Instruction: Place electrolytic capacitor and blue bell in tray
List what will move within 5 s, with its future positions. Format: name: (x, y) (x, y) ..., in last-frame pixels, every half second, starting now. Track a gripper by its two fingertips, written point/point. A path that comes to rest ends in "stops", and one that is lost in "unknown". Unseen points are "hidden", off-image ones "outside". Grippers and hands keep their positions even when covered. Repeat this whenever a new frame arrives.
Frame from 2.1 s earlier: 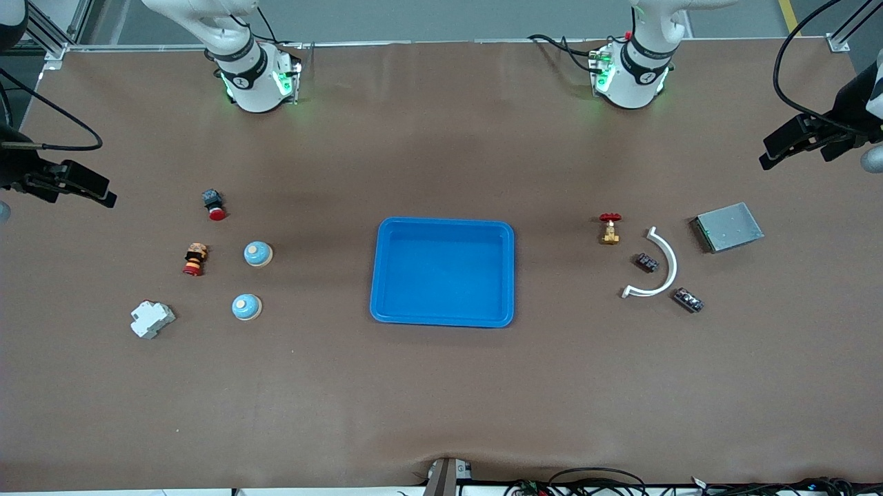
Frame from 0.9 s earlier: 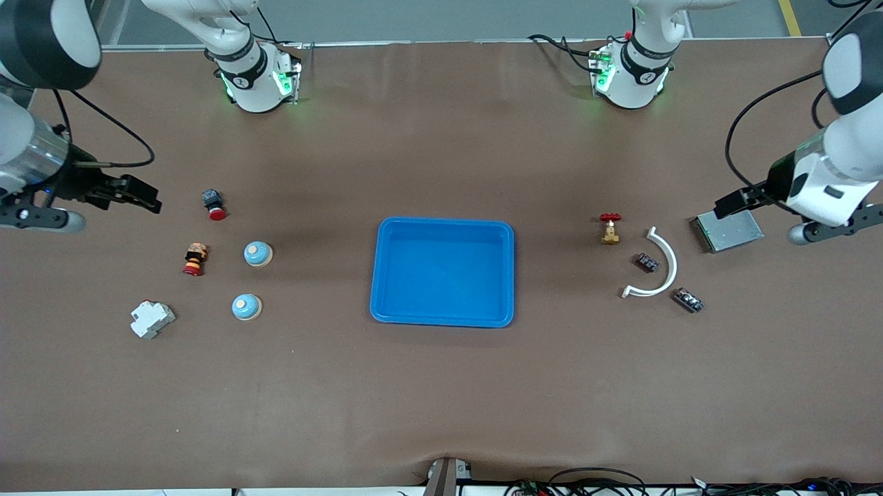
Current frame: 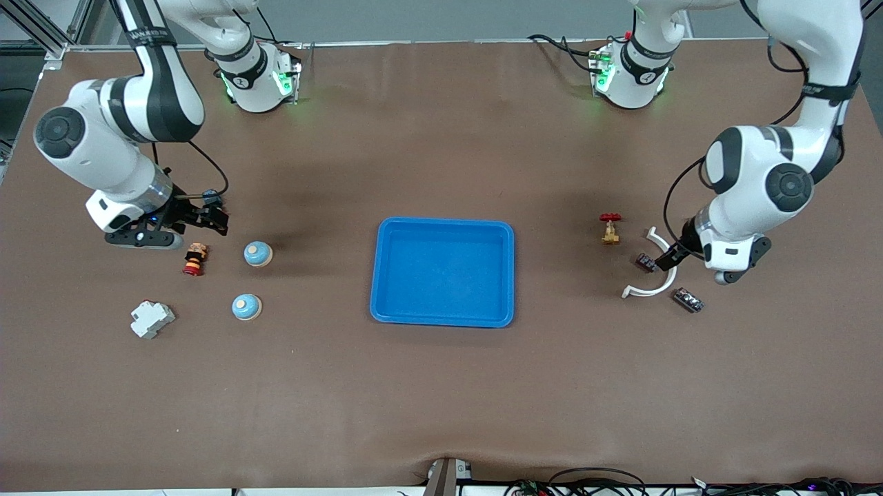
blue bell: (258, 254) (258, 254) (258, 254) (258, 254) (260, 253) (263, 251) (297, 246) (342, 243) (383, 250) (404, 254) (410, 255)
black electrolytic capacitor: (646, 262) (646, 262) (646, 262) (641, 267) (603, 270) (544, 269) (509, 266) (486, 265) (487, 258) stops
robot's left gripper: (658, 264)/(680, 242) (635, 272)/(650, 252) (632, 268)/(644, 252) (634, 270)/(640, 260) (602, 281)/(608, 270) (539, 274)/(546, 263) (501, 268)/(506, 256) (478, 270)/(480, 257) (480, 262)/(480, 250) (495, 277)/(495, 242) (556, 297)/(563, 257)
robot's right gripper: (185, 231)/(224, 232) (216, 241)/(252, 242) (230, 248)/(264, 248) (237, 254)/(270, 254) (241, 255)/(272, 255) (250, 253)/(273, 254) (281, 244)/(306, 249) (331, 237)/(356, 246) (372, 242)/(395, 253) (394, 249)/(415, 261) (401, 247)/(421, 259)

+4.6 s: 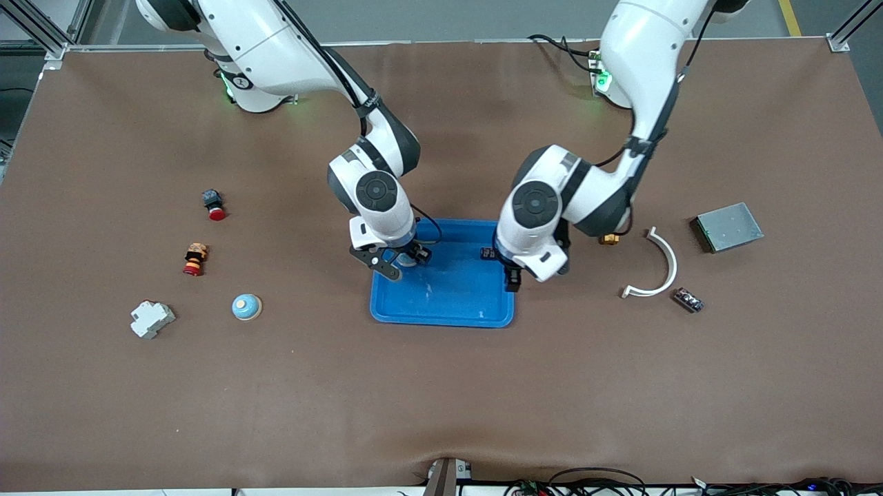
robot's left gripper: (507, 282)/(507, 245) (571, 301)/(580, 261) (606, 308)/(625, 272) (657, 309)/(678, 276) (684, 304)/(709, 277) (697, 300)/(723, 276) (690, 303)/(716, 280) (683, 302)/(709, 280) (675, 302)/(702, 280) (673, 311)/(699, 289) (680, 313)/(697, 297)
robot's right gripper: (398, 247)/(419, 260) (401, 248)/(422, 260) (402, 250)/(423, 262) (399, 248)/(425, 263) (396, 244)/(426, 262) (360, 264)/(395, 279) (310, 275)/(349, 285) (257, 286)/(297, 290) (215, 299)/(254, 299) (223, 299)/(259, 298) (226, 300)/(261, 299)

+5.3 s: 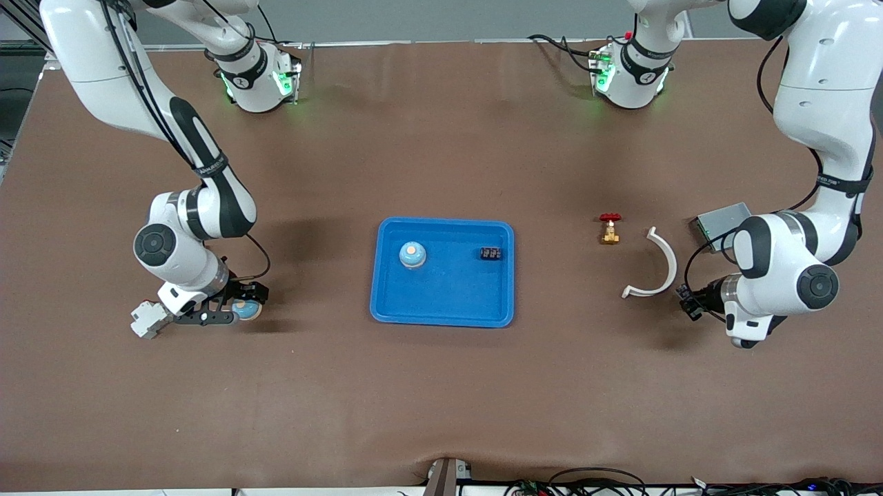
blue bell: (247, 307) (247, 307) (251, 308) (276, 304) (322, 293) (373, 277) (385, 280) (397, 284) (403, 286) stops
black electrolytic capacitor: (690, 298) (667, 293) (597, 291) (535, 292) (502, 291) (483, 288) (486, 290) stops
robot's left gripper: (682, 304)/(691, 296) (670, 301)/(678, 291) (595, 301)/(602, 288) (527, 303)/(531, 291) (505, 301)/(508, 288) (481, 296)/(484, 284) (491, 306)/(495, 286) (513, 331)/(520, 294) (536, 336)/(545, 298) (596, 333)/(618, 297) (696, 291)/(733, 264)
robot's right gripper: (226, 302)/(262, 301) (232, 303)/(259, 303) (237, 306)/(261, 305) (257, 299)/(281, 302) (318, 284)/(341, 292) (365, 266)/(387, 277) (388, 266)/(409, 277) (391, 273)/(411, 285) (397, 277)/(417, 289) stops

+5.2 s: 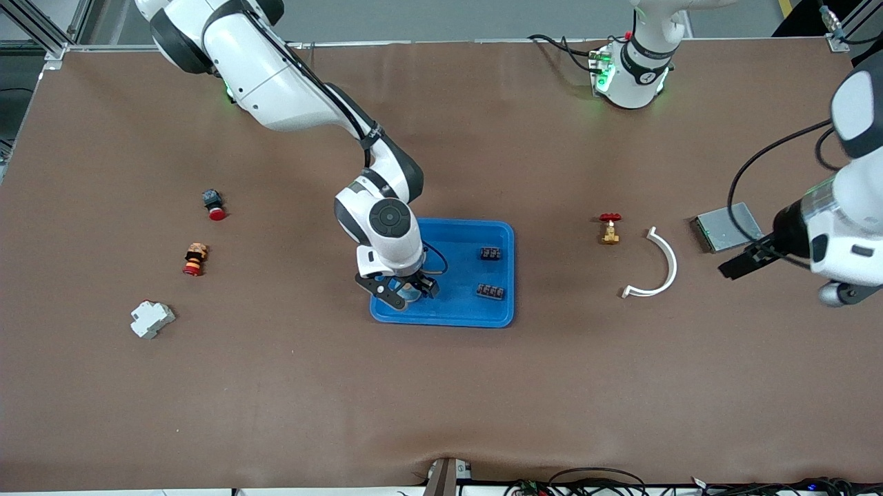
robot's left gripper: (725, 273)/(766, 247) (748, 234)/(794, 211) (770, 181)/(825, 166) (769, 164)/(825, 152) (755, 164)/(811, 153) (752, 176)/(807, 166) (756, 176)/(811, 165) (762, 175)/(818, 164) stops
robot's right gripper: (397, 275)/(426, 293) (386, 277)/(418, 295) (344, 290)/(380, 305) (267, 301)/(309, 311) (187, 298)/(233, 300) (119, 279)/(170, 280) (92, 251)/(143, 255) (80, 230)/(128, 236) (68, 212)/(115, 219) (61, 207)/(111, 212) (55, 203)/(108, 207)

